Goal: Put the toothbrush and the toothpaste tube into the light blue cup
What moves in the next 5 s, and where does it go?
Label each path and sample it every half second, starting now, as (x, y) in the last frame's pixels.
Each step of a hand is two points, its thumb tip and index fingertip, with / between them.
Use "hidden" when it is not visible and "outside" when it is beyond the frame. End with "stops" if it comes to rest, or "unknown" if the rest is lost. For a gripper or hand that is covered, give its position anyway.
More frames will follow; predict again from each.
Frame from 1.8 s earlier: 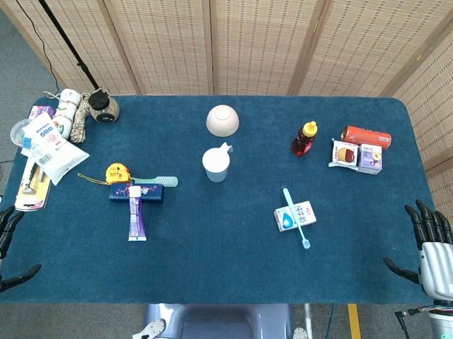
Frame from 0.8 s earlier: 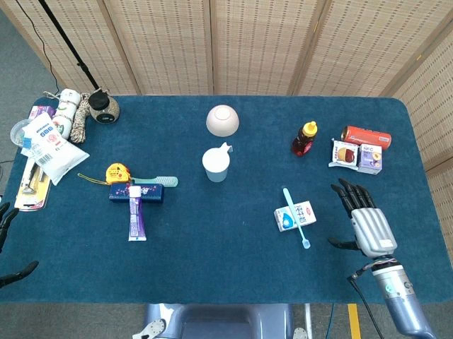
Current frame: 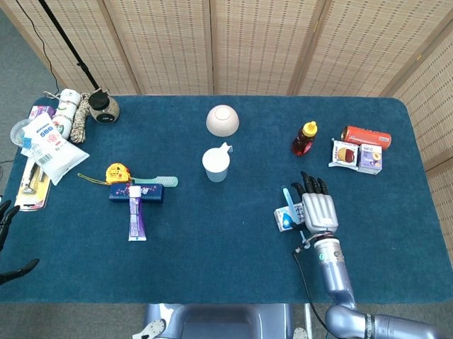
light blue toothbrush: (296, 218) (296, 218) (296, 218) (296, 218) (296, 218) (296, 218) (297, 215) (299, 213) (297, 207) (292, 200) (270, 168)
right robot hand: (291, 225)/(292, 184) (294, 225)/(297, 191) (296, 225)/(301, 196) (296, 225)/(300, 201) (294, 225)/(299, 203) (293, 223)/(296, 205) (293, 219)/(294, 206) (292, 215)/(293, 207) (290, 211)/(290, 201) (285, 204)/(284, 194) (261, 172)/(260, 161)

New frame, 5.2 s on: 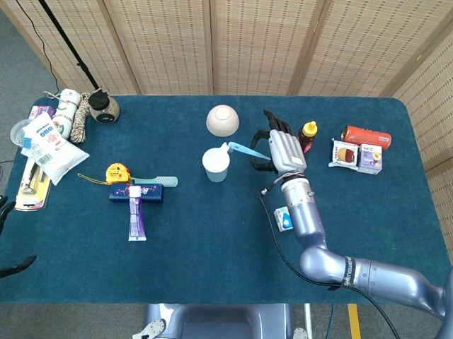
light blue toothbrush: (262, 156) (229, 147) (195, 153) (195, 154) (201, 156) (212, 156) (222, 153) stops
left robot hand: (36, 256)/(15, 202) (31, 251)/(8, 197) (29, 247)/(5, 193) (27, 246)/(2, 191) (31, 246)/(8, 193) (33, 247)/(11, 193) (35, 248)/(14, 194) (43, 251)/(27, 196) (53, 249)/(45, 196) (73, 246)/(92, 206) (103, 235)/(125, 214)
right robot hand: (252, 159)/(251, 148) (218, 150)/(219, 138) (186, 153)/(188, 143) (186, 153)/(187, 144) (195, 157)/(196, 147) (211, 154)/(213, 138) (218, 151)/(214, 140) (253, 146)/(252, 107) (334, 188)/(337, 136) (387, 218)/(405, 167) (394, 223)/(417, 174)

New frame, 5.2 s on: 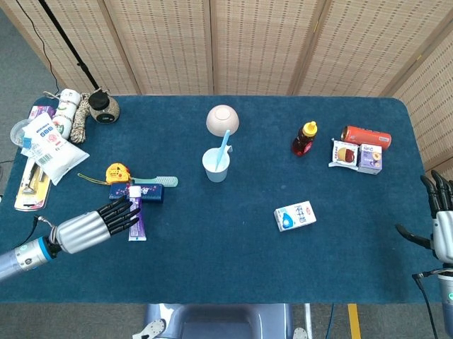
purple toothpaste tube: (137, 214) (137, 214) (137, 214) (138, 215) (140, 215) (153, 202) (170, 179) (190, 162) (203, 159) (211, 160) (215, 161)
left robot hand: (117, 230)/(139, 218) (132, 228)/(160, 220) (136, 227)/(169, 222) (136, 226)/(158, 224) (138, 225)/(153, 228) (150, 216)/(162, 208) (168, 192)/(173, 178) (191, 172)/(191, 158) (204, 167)/(204, 153) (212, 167)/(212, 153) (217, 169)/(218, 156)
right robot hand: (396, 225)/(421, 176) (391, 226)/(415, 176) (391, 225)/(415, 176) (392, 225)/(417, 175) (390, 225)/(415, 176) (386, 226)/(409, 177) (383, 227)/(404, 178) (383, 227)/(403, 178) (381, 228)/(400, 179) (379, 229)/(396, 180) (376, 229)/(394, 181)

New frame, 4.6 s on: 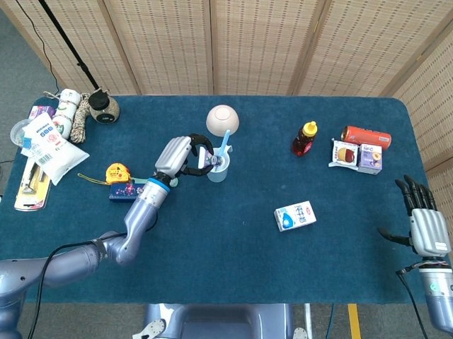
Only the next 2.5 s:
left robot hand: (212, 166)/(212, 153) (219, 169)/(219, 156) (219, 167)/(222, 155) (212, 169)/(214, 139) (188, 178)/(189, 132) (118, 207)/(118, 153)
right robot hand: (378, 229)/(396, 180) (376, 229)/(394, 181) (376, 230)/(392, 181) (375, 230)/(391, 181) (377, 230)/(394, 181) (389, 228)/(408, 179)

